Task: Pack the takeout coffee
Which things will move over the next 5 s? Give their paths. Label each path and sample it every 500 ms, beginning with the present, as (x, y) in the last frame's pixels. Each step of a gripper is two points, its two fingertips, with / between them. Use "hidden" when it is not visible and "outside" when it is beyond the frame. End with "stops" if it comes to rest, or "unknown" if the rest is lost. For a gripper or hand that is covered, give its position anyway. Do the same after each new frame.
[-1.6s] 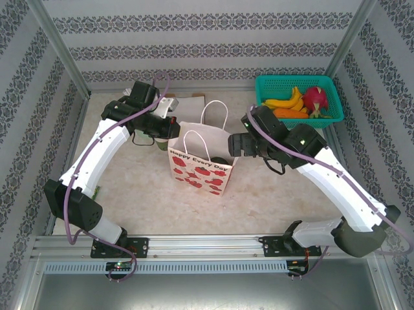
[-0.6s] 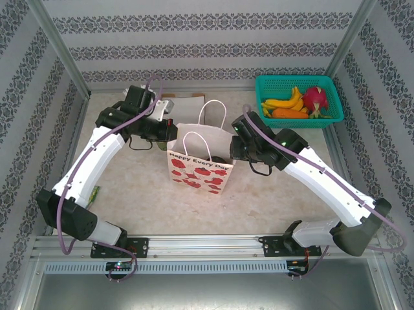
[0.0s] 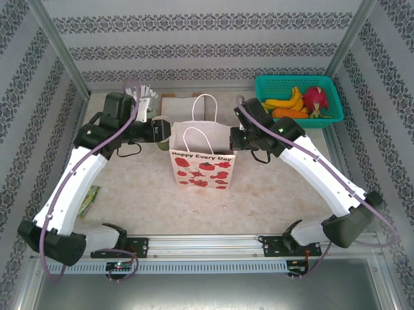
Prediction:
paper bag with red prints: (203, 153) (195, 150) (188, 147) (196, 145) (201, 144) stops
white wrapped straw: hidden hidden (133, 103) (133, 103) (133, 103) (133, 103) (133, 103) (135, 105) (141, 110) (156, 119) hidden
robot's left gripper: (160, 130)/(171, 130) (119, 126)/(141, 117) (113, 127)/(131, 113) (118, 129)/(135, 115) (123, 120)/(135, 110) (128, 114)/(133, 110) (132, 111)/(132, 111) (120, 99)/(120, 99) (110, 100)/(110, 100) (133, 107)/(133, 107) (159, 112)/(159, 112)
robot's right gripper: (235, 140)/(236, 140) (223, 135)/(224, 135) (219, 129)/(219, 129) (229, 130)/(229, 130) (225, 128)/(249, 124) (244, 122)/(270, 123) (244, 122)/(270, 122) (244, 119)/(269, 121) (234, 118)/(259, 119) stops

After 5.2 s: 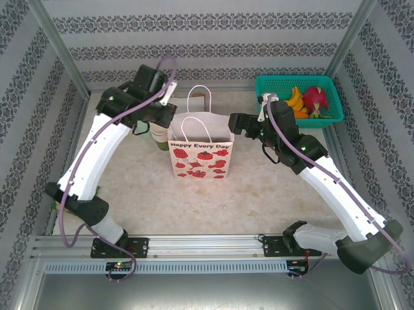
paper bag with red prints: (201, 144) (202, 146) (203, 148) (195, 149) (184, 150) (166, 150) (159, 151) (155, 152) (158, 152) (161, 152) (163, 151)
black cup lid: hidden hidden hidden hidden (211, 142) (211, 142) (211, 142) (208, 143) (200, 144) (196, 145) (196, 144)
cardboard napkin tray: (183, 115) (183, 115) (183, 115) (183, 115) (183, 115) (183, 115) (183, 115) (183, 115) (183, 115) (185, 115) (196, 114)
white napkin: (183, 114) (183, 114) (183, 114) (183, 114) (183, 114) (183, 114) (183, 114) (183, 114) (183, 114) (185, 114) (196, 114)
robot's left gripper: (168, 114)/(168, 114) (179, 120)/(187, 124) (158, 116)/(176, 121) (161, 133)/(172, 135) (158, 133)/(158, 133) (133, 139)/(134, 139) (121, 144)/(122, 144) (122, 145)/(123, 145) (128, 145)/(128, 145) (132, 146)/(132, 146) (135, 146)/(135, 146)
robot's right gripper: (234, 117)/(258, 120) (236, 120)/(261, 122) (236, 120)/(260, 123) (238, 119)/(263, 122) (239, 117)/(263, 122) (228, 125)/(249, 130) (211, 131)/(229, 137) (204, 132)/(221, 139) (192, 132)/(208, 140) (203, 123)/(214, 130) (206, 123)/(209, 124)

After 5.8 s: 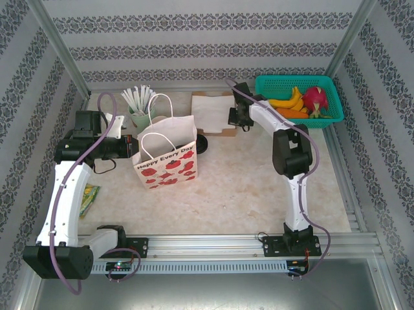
black cup lid: (197, 144) (204, 152) (207, 154) (210, 156) stops
cardboard napkin tray: (213, 114) (237, 129) (241, 135) (244, 141) (248, 147) stops
white napkin: (213, 113) (236, 128) (240, 134) (243, 140) (246, 145) (246, 146) (245, 145) (247, 143) (248, 142) (245, 146) (245, 142)
robot's left gripper: (139, 146)/(140, 146) (142, 146)/(142, 146) (151, 146)/(151, 146) (145, 139)/(145, 139) (138, 135)/(138, 135) (138, 136)/(141, 136) (132, 135)/(144, 136) (125, 130)/(148, 133) (123, 125)/(147, 129) stops
robot's right gripper: (237, 123)/(238, 123) (261, 139)/(262, 139) (276, 151)/(277, 151) (257, 145)/(277, 147) (241, 152)/(262, 152) (244, 153)/(256, 153) (250, 149)/(252, 149) (253, 146)/(254, 146) (257, 139)/(258, 139) (244, 151)/(245, 151) (244, 141)/(244, 141)

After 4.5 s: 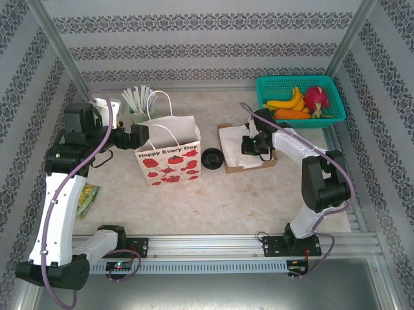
white napkin: (245, 146) (245, 142) (245, 138) (243, 138) (241, 143) (240, 145) (241, 142) (242, 133) (230, 116) (207, 120) (196, 119)
robot's left gripper: (124, 124)/(147, 129) (124, 124)/(147, 129) (124, 124)/(147, 129) (124, 124)/(147, 129) (124, 125)/(147, 130) (124, 125)/(147, 129) (122, 125)/(146, 129) (126, 126)/(149, 131) (156, 115)/(172, 135) (183, 92)/(194, 119) (200, 106)/(200, 125)
robot's right gripper: (244, 151)/(245, 151) (244, 141)/(244, 141) (242, 134)/(242, 134) (241, 135)/(241, 135) (233, 145)/(249, 143) (216, 154)/(231, 151) (222, 150)/(224, 149) (232, 132)/(233, 132) (229, 109)/(229, 109) (203, 108)/(204, 108) (194, 105)/(194, 104)

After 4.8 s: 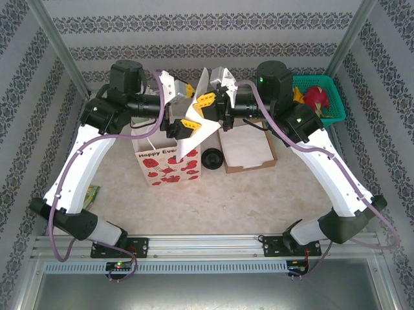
white napkin: (197, 120) (194, 118) (193, 116) (195, 116) (195, 111) (193, 106) (188, 101) (184, 94) (174, 107) (161, 124) (157, 129)
robot's left gripper: (197, 96)/(200, 126) (198, 119)/(198, 119) (196, 119)/(196, 119) (196, 114)/(196, 115) (196, 107)/(196, 108) (194, 110)/(195, 111) (162, 104)/(180, 126) (96, 117)/(125, 110) (111, 132)/(131, 124) (133, 135)/(136, 134) (137, 134)/(137, 134)
robot's right gripper: (194, 107)/(195, 107) (200, 100)/(200, 99) (212, 113)/(221, 90) (206, 135)/(210, 115) (202, 133)/(208, 109) (199, 109)/(199, 108) (190, 100)/(190, 100) (189, 98)/(190, 97) (194, 103)/(195, 103) (170, 127)/(170, 127) (159, 132)/(160, 131)

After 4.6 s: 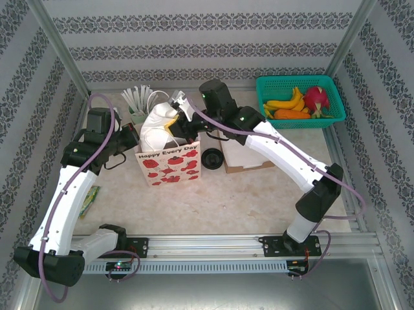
white napkin: (158, 128) (157, 129) (155, 131) (155, 131) (151, 134) (151, 136) (151, 139) (153, 141) stops
robot's left gripper: (135, 135)/(136, 135) (137, 133)/(137, 133) (138, 133)/(138, 133) (138, 133)/(138, 133) (140, 130)/(140, 129) (130, 129)/(139, 128) (121, 124)/(138, 121) (128, 132)/(141, 130) (131, 135)/(142, 135) (131, 139)/(144, 139) (85, 147)/(113, 137)
robot's right gripper: (167, 129)/(167, 128) (159, 133)/(159, 133) (168, 134)/(168, 133) (164, 135)/(164, 135) (158, 142)/(158, 142) (157, 144)/(158, 144) (153, 147)/(163, 136) (160, 138)/(176, 121) (178, 131)/(198, 116) (189, 134)/(203, 127) (190, 128)/(199, 125)

